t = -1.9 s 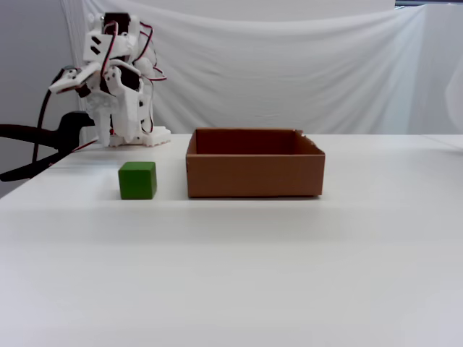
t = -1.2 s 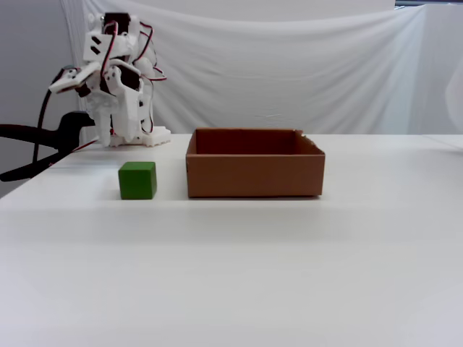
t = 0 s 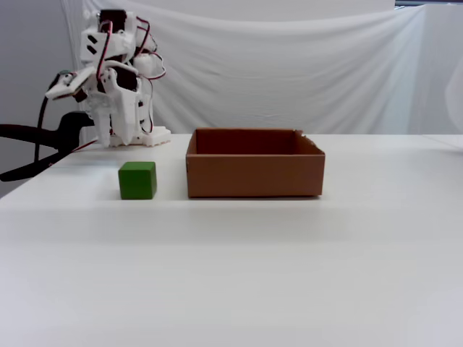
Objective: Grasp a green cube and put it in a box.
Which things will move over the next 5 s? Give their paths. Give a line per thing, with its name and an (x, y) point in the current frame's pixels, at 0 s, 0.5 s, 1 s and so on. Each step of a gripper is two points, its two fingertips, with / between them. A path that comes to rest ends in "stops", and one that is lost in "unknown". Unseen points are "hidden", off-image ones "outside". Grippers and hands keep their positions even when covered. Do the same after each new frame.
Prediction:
green cube: (137, 180) (137, 180) (137, 180) (137, 180) (137, 180) (138, 180) (138, 180) (136, 175) (160, 160) (201, 138) (235, 131)
white robot gripper: (106, 147)/(127, 145) (90, 119)/(119, 109) (100, 138)/(135, 131) (110, 157)/(151, 154) (119, 174)/(165, 173) (121, 179)/(163, 179) (121, 181)/(160, 181) (119, 175)/(158, 177) (142, 161)/(180, 162) (183, 141)/(220, 140) (216, 134)/(252, 132)

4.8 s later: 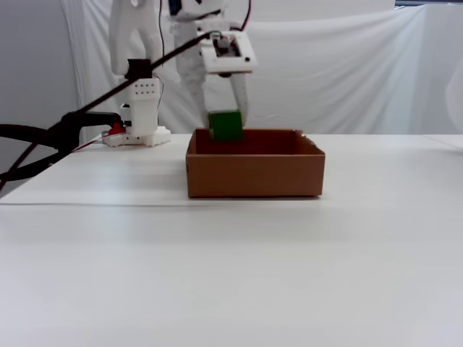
green cube: (226, 125) (248, 141) (255, 151) (253, 156) (253, 158) (250, 159) (246, 159) stops
white robot gripper: (207, 129)/(243, 127) (230, 143)/(265, 140) (238, 153)/(271, 149) (236, 158)/(269, 153) (235, 160)/(269, 155) (194, 145)/(230, 138) (126, 119)/(166, 110) (112, 144)/(136, 143) (104, 147)/(127, 144) stops

